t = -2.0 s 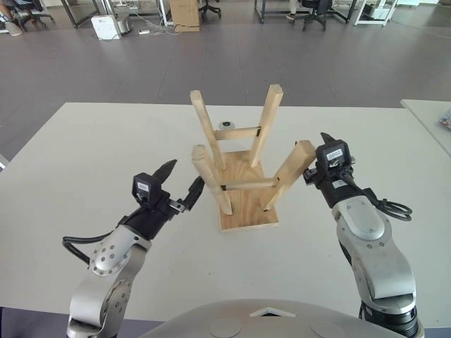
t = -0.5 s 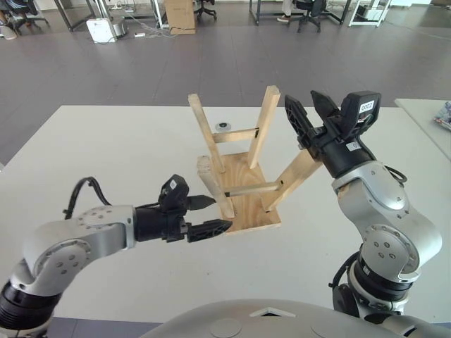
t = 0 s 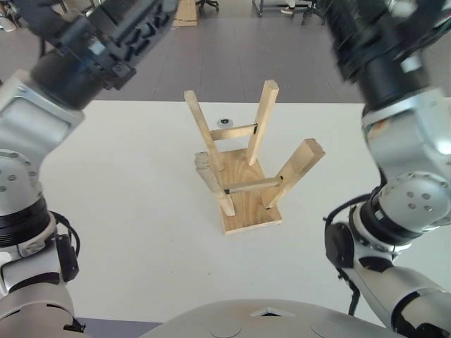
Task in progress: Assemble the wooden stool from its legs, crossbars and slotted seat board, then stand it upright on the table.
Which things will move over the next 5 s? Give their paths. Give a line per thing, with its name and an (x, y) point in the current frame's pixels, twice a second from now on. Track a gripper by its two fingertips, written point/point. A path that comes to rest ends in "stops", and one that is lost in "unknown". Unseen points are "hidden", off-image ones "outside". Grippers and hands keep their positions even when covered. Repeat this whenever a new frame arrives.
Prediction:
wooden stool: (249, 167) (252, 170) (252, 165) (252, 165) (273, 161) (275, 161) (264, 153) (248, 146) (243, 154) (243, 162) (244, 167)
left gripper: (151, 0)/(185, 0) (196, 108)/(230, 120) outside (39, 11)/(62, 0) (65, 20)/(92, 0) (110, 77)/(141, 84) (160, 110)/(181, 120) (192, 140)/(202, 153) (189, 159)/(197, 177) (185, 177)/(192, 194) (184, 197)/(186, 204)
right gripper: (314, 0)/(345, 0) (294, 95)/(321, 94) (288, 80)/(311, 77) (290, 138)/(308, 119) (323, 130)/(344, 113) (398, 97)/(428, 87) (337, 150)/(359, 138) (293, 171)/(308, 160) (287, 177)/(301, 163) (287, 190)/(297, 177) (289, 204)/(293, 198)

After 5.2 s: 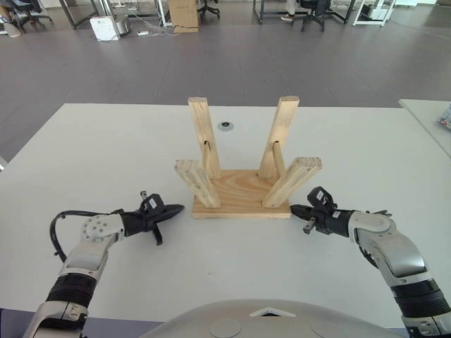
wooden stool: (244, 169) (247, 171) (252, 166) (247, 176) (241, 187) (241, 190) (216, 156) (246, 173) (241, 167) (241, 171) (242, 173)
left gripper: (184, 206)/(184, 208) (195, 209)/(195, 212) (195, 206)/(195, 208) (177, 203)/(177, 206) (159, 201)/(159, 204) (187, 218)/(187, 222) (178, 199)/(176, 204) (181, 184)/(180, 189) (176, 188)/(176, 195) (176, 199)/(178, 209) (180, 205)/(182, 218)
right gripper: (290, 209)/(291, 206) (286, 208)/(288, 205) (293, 201)/(295, 198) (297, 221)/(298, 218) (300, 242)/(302, 239) (292, 236)/(293, 233) (284, 196)/(286, 194) (291, 231)/(293, 228) (299, 211)/(302, 206) (302, 213)/(307, 203) (298, 212)/(303, 200)

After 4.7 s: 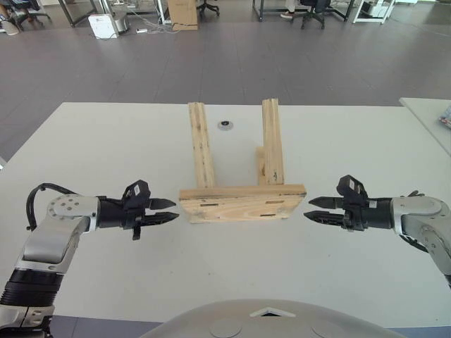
wooden stool: (241, 173) (242, 173) (244, 173) (242, 173) (241, 151) (248, 114) (251, 100) (247, 103) (250, 96) (262, 111) (262, 111)
left gripper: (176, 204)/(179, 215) (182, 207)/(184, 220) (187, 210)/(189, 225) (196, 199)/(200, 213) (192, 153)/(196, 157) (198, 95)/(203, 88) (203, 79)/(207, 67) (199, 86)/(202, 71) (160, 54)/(171, 37) (113, 104)/(132, 100) (143, 135)/(163, 134)
right gripper: (304, 214)/(309, 202) (293, 211)/(299, 198) (283, 208)/(289, 194) (282, 208)/(288, 194) (288, 165)/(294, 158) (294, 94)/(300, 98) (293, 68)/(299, 79) (290, 71)/(295, 87) (311, 57)/(311, 91) (356, 126)/(384, 138) (314, 158)/(341, 163)

